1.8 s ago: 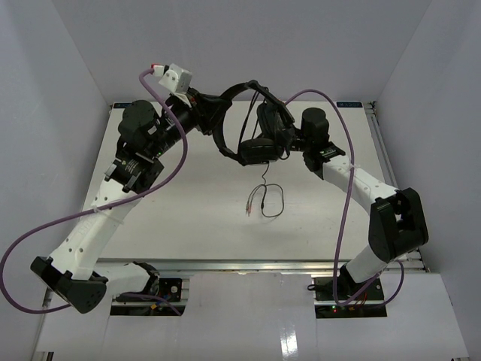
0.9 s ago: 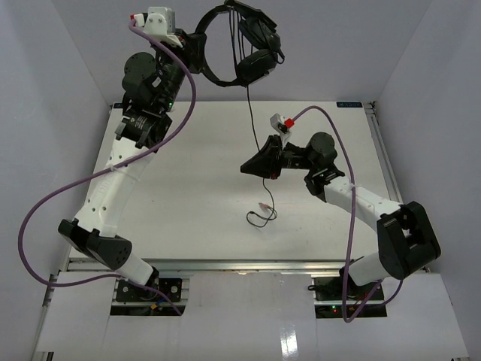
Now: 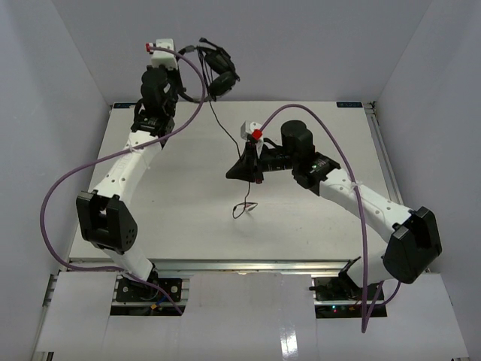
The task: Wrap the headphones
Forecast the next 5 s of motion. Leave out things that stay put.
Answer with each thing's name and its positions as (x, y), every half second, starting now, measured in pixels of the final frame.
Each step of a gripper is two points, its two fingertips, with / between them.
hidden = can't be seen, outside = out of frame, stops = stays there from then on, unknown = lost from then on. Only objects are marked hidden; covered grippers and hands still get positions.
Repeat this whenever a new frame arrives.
black wired headphones: (211, 72) (212, 130) (225, 163) (237, 173) (237, 168) (247, 127) (241, 85) (229, 83) (227, 125) (234, 163) (240, 180)
robot's left gripper: (170, 67)/(173, 67) (177, 118)/(180, 119) (199, 143)/(201, 144) (213, 150)/(216, 152) (214, 139)/(217, 141) (220, 99)/(223, 101) (212, 56)/(215, 57) (184, 64)/(187, 64) (202, 119)/(205, 120) (212, 149)/(215, 150) (228, 161)/(230, 163)
robot's right gripper: (225, 175)/(225, 175) (239, 148)/(239, 148) (250, 116)/(250, 116) (256, 109)/(256, 109) (253, 123)/(253, 122) (236, 163)/(236, 162) (234, 177)/(234, 176) (236, 161)/(236, 161) (235, 158)/(235, 158) (254, 146)/(254, 146) (250, 141)/(250, 139)

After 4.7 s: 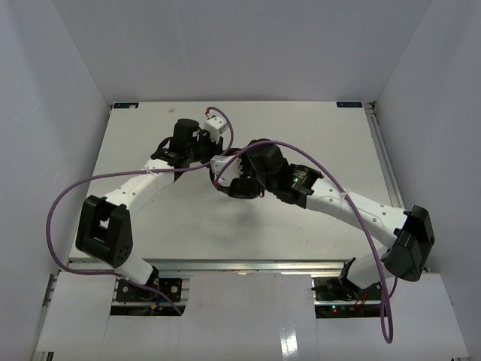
black wired headphones: (238, 175) (242, 184) (243, 182) (243, 188) (243, 182) (243, 180) (241, 173) (236, 169) (239, 177) (240, 173) (239, 173)
robot's left gripper: (224, 156)/(226, 158) (229, 165)/(230, 167) (229, 165)/(230, 167) (232, 165)/(233, 167) (231, 156)/(233, 158) (231, 151)/(233, 153) (224, 148)/(226, 150) (218, 149)/(220, 150) (221, 164)/(223, 165) (214, 161)/(222, 164) (199, 156)/(220, 162)
robot's right gripper: (253, 141)/(253, 141) (251, 140)/(251, 136) (256, 139)/(257, 135) (261, 136)/(261, 131) (259, 145)/(260, 142) (256, 158)/(259, 144) (267, 160)/(274, 137) (288, 160)/(299, 138) (291, 177)/(303, 154) (291, 186)/(304, 164) (293, 188)/(306, 168)

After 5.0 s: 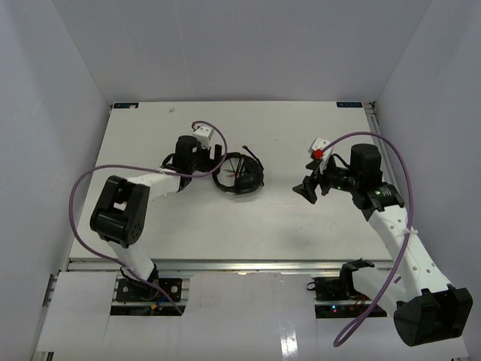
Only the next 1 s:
robot's left gripper: (201, 156)/(221, 162) (187, 158)/(209, 167) (187, 180)/(206, 190)
robot's right gripper: (293, 188)/(305, 167) (301, 183)/(319, 167) (317, 173)/(341, 165)

